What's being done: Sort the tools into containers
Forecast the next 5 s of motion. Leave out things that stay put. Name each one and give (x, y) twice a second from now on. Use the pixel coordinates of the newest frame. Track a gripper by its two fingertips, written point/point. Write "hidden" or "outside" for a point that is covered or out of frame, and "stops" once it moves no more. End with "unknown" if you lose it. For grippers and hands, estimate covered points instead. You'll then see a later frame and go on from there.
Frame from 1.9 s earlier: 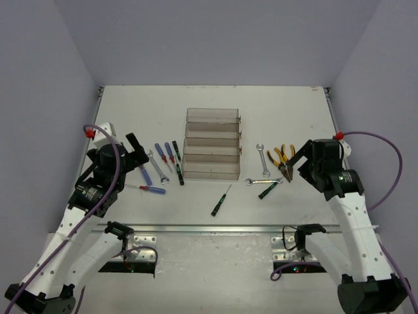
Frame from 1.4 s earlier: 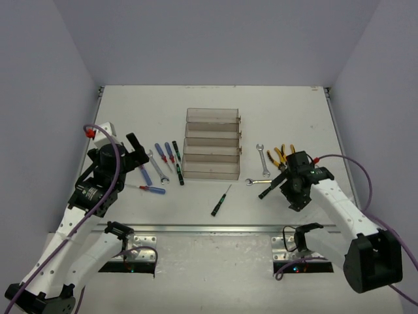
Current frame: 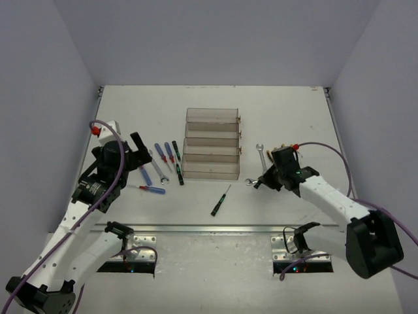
black and green screwdriver: (265, 178) (218, 124) (208, 108) (214, 113) (215, 124) (216, 130) stops
black and green screwdriver: (221, 201) (221, 201) (221, 201) (221, 201) (221, 201) (221, 201) (221, 201) (221, 201) (221, 149) (200, 106) (206, 112)
robot's left gripper: (120, 156)/(144, 149) (120, 157)/(145, 150) (123, 157)/(148, 151) (124, 157)/(149, 151) (124, 157)/(149, 151) (136, 158)/(161, 155) (208, 188)/(223, 197) (221, 202)/(222, 202) (231, 182)/(231, 182) (196, 102)/(197, 101) (206, 112)/(206, 111)
robot's right gripper: (261, 180)/(261, 181) (210, 113)/(210, 114) (205, 108)/(205, 108) (211, 109)/(211, 110) (210, 105)/(216, 117) (222, 121)/(238, 131) (270, 147)/(292, 153) (271, 154)/(293, 158) (275, 146)/(298, 150) (273, 145)/(296, 148) (267, 148)/(289, 151)

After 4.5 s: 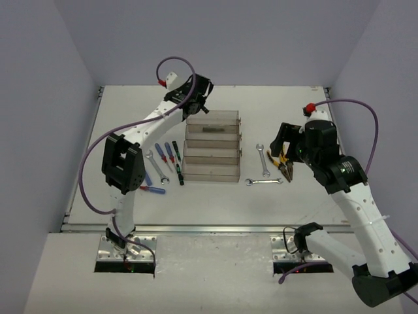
black and green screwdriver: (198, 103) (207, 112) (208, 120) stops
black and green screwdriver: (178, 154) (178, 154) (178, 154) (178, 154) (178, 154) (178, 153) (178, 153) (178, 137) (204, 108) (209, 118) (208, 124)
robot's left gripper: (197, 102)/(197, 102) (206, 113)/(206, 112) (208, 121)/(212, 107) (187, 104)/(203, 88) (170, 137)/(175, 135) (172, 142)/(177, 141) (175, 146)/(176, 145) (161, 116)/(163, 115) (186, 97)/(187, 95) (198, 114)/(199, 112) (200, 122)/(205, 106)
robot's right gripper: (272, 145)/(295, 148) (267, 148)/(289, 151) (266, 149)/(287, 151) (265, 150)/(286, 152) (260, 154)/(280, 153) stops

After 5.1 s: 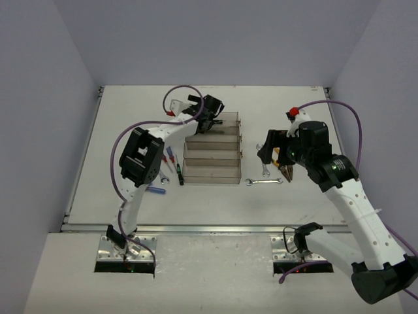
black and green screwdriver: (179, 171) (179, 171) (179, 171) (179, 171) (179, 171) (177, 171) (171, 173) (170, 173) (171, 159) (177, 127) (197, 108)
robot's left gripper: (199, 122)/(205, 105) (170, 115)/(188, 102) (167, 175)/(176, 172) (170, 174)/(176, 172) (173, 175)/(179, 173) (176, 173)/(177, 172) (171, 176)/(172, 176) (169, 174)/(171, 174) (170, 166)/(171, 166) (174, 129)/(175, 129) (197, 99)/(198, 100)

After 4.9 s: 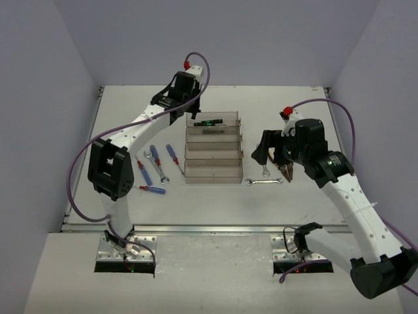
black and green screwdriver: (196, 105) (203, 122) (208, 129) (210, 130) (210, 130) (210, 130) (210, 130) (210, 130) hidden hidden hidden
blue and red screwdriver: (174, 159) (173, 159) (173, 159) (173, 159) (173, 159) (173, 159) (175, 151) (185, 119) (220, 127) (219, 134) (219, 136)
robot's left gripper: (196, 104)/(197, 104) (207, 116)/(207, 117) (211, 112)/(212, 117) (191, 83)/(208, 97) (147, 115)/(167, 105) (162, 155)/(175, 146) (170, 155)/(172, 154) (183, 101)/(186, 101) (231, 118)/(231, 120) (226, 121)/(226, 126) (210, 99)/(220, 119)

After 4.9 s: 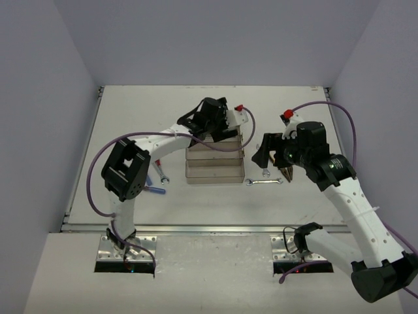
blue and red screwdriver: (157, 160) (157, 160) (157, 160) (159, 158) (160, 160) (171, 147) (196, 129) (211, 136) (214, 144) stops
silver open-end wrench: (157, 167) (157, 167) (157, 167) (162, 161) stops
robot's left gripper: (216, 106)/(223, 127) (124, 116)/(145, 108) (145, 150)/(158, 143) (153, 156)/(159, 153) (154, 155)/(156, 154) (158, 149)/(160, 149) (211, 100)/(213, 102) (221, 113)/(222, 115) (219, 113)/(226, 130) (139, 114)/(161, 106) (131, 172)/(145, 162)

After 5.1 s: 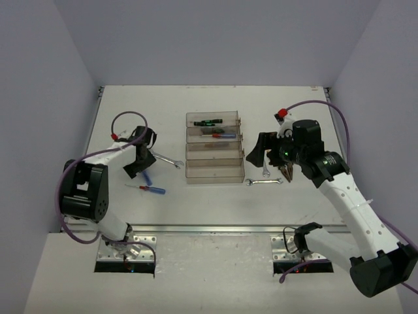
blue and red screwdriver: (142, 169) (144, 162) (151, 146) (211, 128) (216, 132) (215, 138) stops
blue and red screwdriver: (147, 188) (147, 188) (147, 188) (147, 188) (147, 188) (147, 188) (147, 188) (147, 188) (147, 188) (146, 188) (167, 147)
robot's left gripper: (135, 174)/(146, 168) (143, 166)/(145, 165) (159, 133)/(161, 131) (211, 130)/(212, 128) (216, 131)/(216, 129) (217, 132)/(217, 130) (203, 134)/(210, 114) (146, 200)/(152, 178) (146, 200)/(151, 184) (149, 194)/(150, 190) (148, 178)/(149, 176)

